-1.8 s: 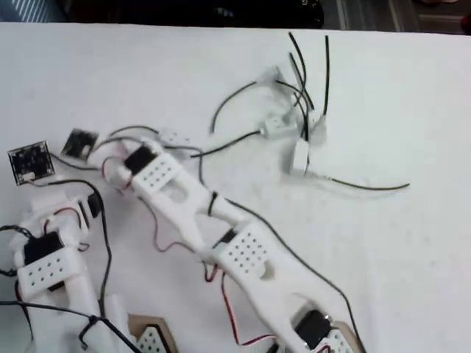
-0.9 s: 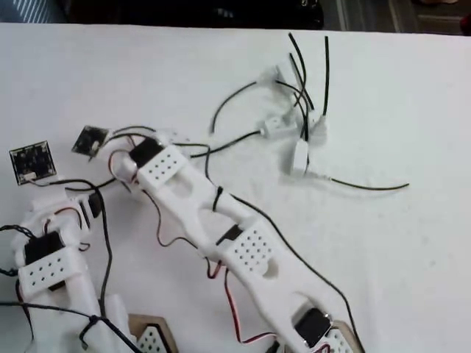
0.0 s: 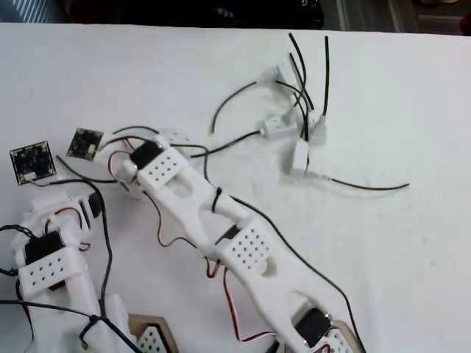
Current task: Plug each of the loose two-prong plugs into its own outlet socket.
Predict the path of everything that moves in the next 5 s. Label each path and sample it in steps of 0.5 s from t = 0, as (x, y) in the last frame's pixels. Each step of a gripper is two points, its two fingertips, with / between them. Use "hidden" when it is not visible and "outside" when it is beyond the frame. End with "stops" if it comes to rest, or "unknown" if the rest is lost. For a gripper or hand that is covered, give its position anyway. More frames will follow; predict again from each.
white two-prong plug with black cord: (125, 185) (155, 198) (178, 201) (201, 205) (203, 209) (206, 204) (209, 201) (204, 207) (209, 199) (214, 193) (214, 195)
right gripper: (127, 191)/(135, 179) (155, 206)/(165, 194) (179, 209)/(190, 198) (203, 213)/(214, 203) (203, 219)/(216, 210) (207, 215)/(220, 205) (210, 212)/(223, 202) (203, 217)/(216, 208) (208, 211)/(221, 202) (213, 205)/(226, 196) (213, 206)/(226, 197)

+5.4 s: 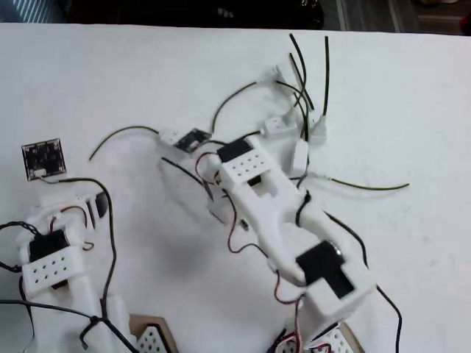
white two-prong plug with black cord: (215, 196) (212, 195) (211, 194) (217, 195) (226, 185) (236, 175) (240, 171) stops
white outlet socket with black cord: (165, 139) (165, 139) (165, 139) (165, 139) (165, 139) (165, 139) (165, 139) (165, 139) (167, 138) (164, 134) (156, 153)
left gripper: (108, 200)/(105, 203) (131, 191)/(127, 194) (172, 164)/(168, 169) (207, 176)/(202, 181) (191, 171)/(186, 176) (165, 160)/(160, 161) (153, 151)/(147, 134) (154, 136)/(145, 121) (152, 133)/(145, 123) (141, 130)/(139, 125) (131, 147)/(128, 142)
right gripper: (213, 207)/(227, 198) (209, 207)/(223, 198) (206, 201)/(221, 193) (208, 199)/(224, 192) (216, 186)/(235, 181) (225, 173)/(246, 170) (229, 169)/(249, 166) stops

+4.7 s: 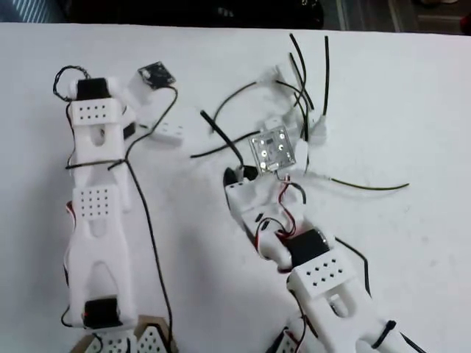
white two-prong plug with black cord: (240, 172) (240, 172) (240, 173) (240, 173) (240, 173) (240, 173) (210, 190) (195, 180) (180, 171) (169, 164) (172, 165)
white outlet socket with black cord: (158, 132) (155, 166) (158, 197) (156, 199) (153, 196) (152, 196) (155, 196) stops
left gripper: (135, 129)/(133, 124) (128, 159)/(124, 154) (137, 197)/(132, 190) (162, 214)/(136, 193) (164, 204)/(137, 190) (176, 199)/(146, 185) (155, 204)/(146, 201) (148, 204)/(141, 203) (141, 205)/(135, 204) (135, 206)/(130, 206) (135, 206)/(130, 206)
right gripper: (229, 169)/(249, 167) (229, 169)/(249, 167) (229, 170)/(249, 168) (229, 170)/(249, 168) (229, 170)/(249, 168) (229, 170)/(249, 168) (199, 191)/(218, 185) (185, 182)/(203, 176) (171, 173)/(187, 167) (160, 166)/(176, 160) (163, 167)/(178, 162)

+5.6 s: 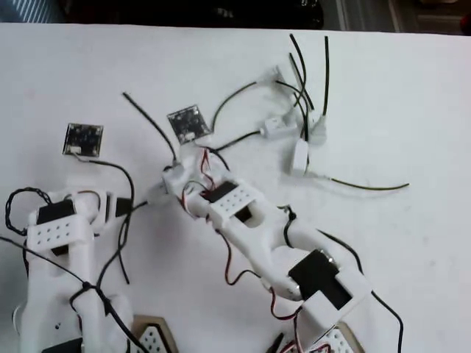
white two-prong plug with black cord: (175, 168) (170, 174) (181, 181) (185, 182) (184, 184) (199, 193) (230, 213) (248, 239) (251, 242) (255, 244) (257, 246)
white outlet socket with black cord: (157, 200) (159, 207) (161, 212) stops
right gripper: (166, 169)/(182, 164) (162, 178)/(177, 171) (171, 188)/(187, 180) (174, 189)/(190, 181) (175, 192)/(190, 184) (192, 204)/(207, 195) (226, 224)/(240, 217) (244, 248)/(256, 242) (245, 245)/(259, 239) (247, 242)/(261, 236) (249, 239)/(263, 234)

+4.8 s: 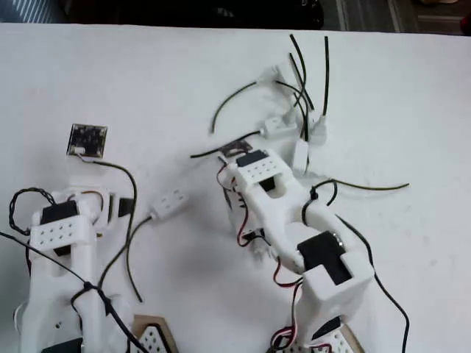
white two-prong plug with black cord: (257, 246) (257, 247) (257, 250) (252, 249) (250, 248) (248, 248) (256, 229) (263, 210) (269, 207) (272, 208) (276, 213)
right gripper: (248, 240)/(263, 235) (249, 239)/(264, 233) (250, 243)/(263, 241) (245, 241)/(259, 238) (242, 246)/(255, 243) (239, 251)/(252, 249) (251, 237)/(264, 232) (263, 223)/(276, 215) (268, 218)/(281, 209) (271, 219)/(284, 210) (274, 223)/(287, 214)

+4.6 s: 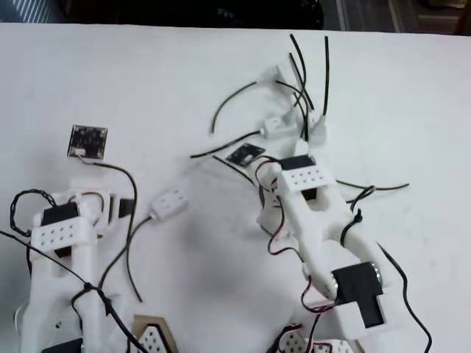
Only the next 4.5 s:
white two-prong plug with black cord: (273, 208) (277, 214) (280, 219) (281, 224) (288, 227) (292, 226) (291, 224) (290, 222) (251, 211) (198, 184)
left gripper: (138, 207)/(133, 207) (138, 207)/(133, 207) (138, 207)/(133, 207) (138, 207)/(133, 207) (138, 207)/(133, 207) (138, 207)/(133, 208) (138, 207)/(133, 208) (138, 207)/(133, 208) (141, 199)/(136, 201) (145, 162)/(140, 166)
right gripper: (271, 220)/(284, 210) (275, 224)/(288, 215) (277, 229)/(291, 220) (278, 234)/(292, 225) (286, 236)/(299, 226) (289, 234)/(302, 225) (288, 233)/(301, 223) (287, 231)/(300, 222) (247, 220)/(261, 212) (191, 197)/(208, 189)

